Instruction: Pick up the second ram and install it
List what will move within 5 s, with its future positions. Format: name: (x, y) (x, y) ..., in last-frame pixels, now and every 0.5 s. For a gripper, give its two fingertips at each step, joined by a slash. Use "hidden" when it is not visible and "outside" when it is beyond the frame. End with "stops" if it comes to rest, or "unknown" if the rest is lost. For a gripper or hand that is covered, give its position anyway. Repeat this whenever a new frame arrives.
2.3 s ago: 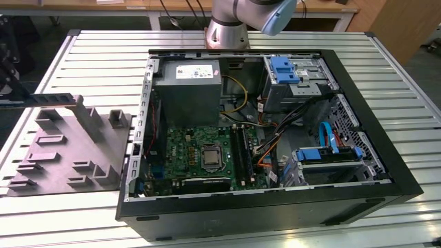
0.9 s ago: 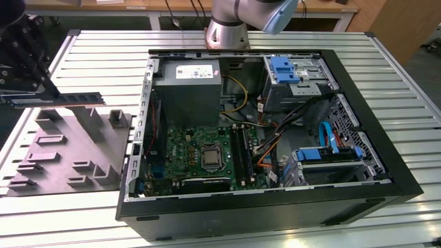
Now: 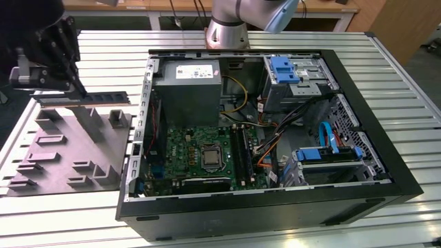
blue RAM stick: (81, 99) (91, 99) (102, 99) (112, 99) (124, 98) (135, 98) (147, 97) (158, 97) (168, 97) (179, 96) (189, 96)
gripper: (82, 104)/(82, 105) (93, 104)/(93, 105) (103, 103)/(103, 104) (114, 103)/(114, 103) (126, 102)/(126, 103) (137, 102)/(137, 102) (148, 101)/(148, 102) (159, 100)/(159, 101) (170, 100)/(170, 101) (181, 99)/(181, 100) (192, 99)/(192, 100)

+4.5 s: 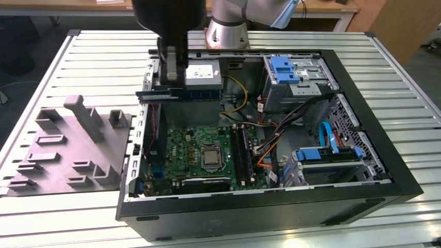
blue RAM stick: (179, 96) (189, 96) (200, 96) (210, 96) (215, 96) (216, 97) (217, 98) (217, 98) (218, 100) (218, 102) (220, 104)
gripper: (181, 99)/(181, 100) (192, 99)/(192, 100) (203, 98)/(204, 99) (212, 98)/(213, 99) (214, 99)/(214, 100) (216, 101)/(216, 101) (217, 101)/(217, 102) (218, 101)/(218, 102) (218, 102)/(218, 103) (218, 104)/(218, 105) (219, 106)/(219, 107)

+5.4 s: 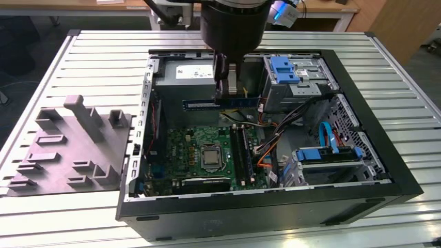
blue RAM stick: (221, 105) (222, 107) (223, 109) (222, 111) (222, 113) (222, 115) (222, 116) stops
gripper: (222, 107)/(222, 108) (223, 109)/(224, 110) (223, 112)/(223, 113) (223, 114)/(223, 115) (223, 116)/(223, 117) (223, 117)/(223, 118) stops

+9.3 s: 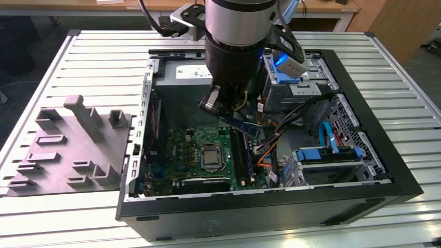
blue RAM stick: (228, 120) (229, 121) (230, 122) (231, 123) (231, 124) (232, 124) (232, 125) stops

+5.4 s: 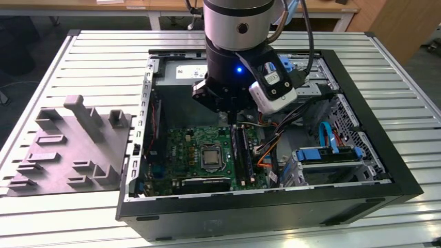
blue RAM stick: (234, 129) (234, 129) (234, 130) (234, 130) (234, 131) (235, 132) (236, 134) (237, 135) (237, 136) stops
gripper: (234, 125)/(233, 125) (234, 125)/(233, 125) (234, 126)/(233, 126) (234, 127)/(233, 127) (234, 127)/(233, 127) (237, 127)/(236, 127) (238, 129)/(237, 129) (237, 131)/(236, 131) (237, 134)/(236, 134) stops

